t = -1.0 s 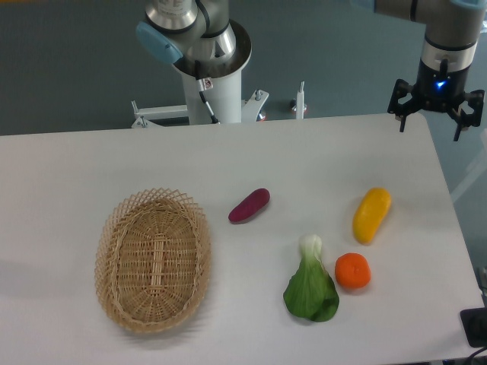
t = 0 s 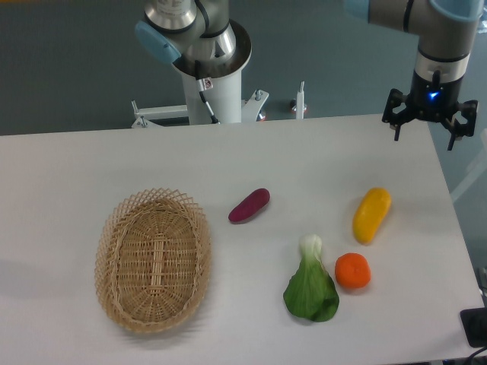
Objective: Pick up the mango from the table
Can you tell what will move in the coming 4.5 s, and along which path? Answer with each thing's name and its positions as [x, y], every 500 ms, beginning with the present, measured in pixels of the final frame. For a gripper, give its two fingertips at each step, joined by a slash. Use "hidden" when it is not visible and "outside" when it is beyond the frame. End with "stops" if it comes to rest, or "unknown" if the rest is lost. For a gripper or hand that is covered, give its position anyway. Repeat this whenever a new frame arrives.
yellow mango: [371, 215] [371, 215] [371, 215] [371, 215] [371, 215] [371, 215] [372, 213] [373, 210] [373, 206] [371, 200]
gripper: [448, 145]/[399, 137] [442, 156]/[394, 149] [433, 172]/[388, 163] [406, 195]/[365, 187] [393, 205]/[354, 195] [392, 211]/[353, 200] [382, 212]/[360, 206] [391, 207]/[369, 202] [387, 202]/[359, 199] [386, 194]/[357, 193]

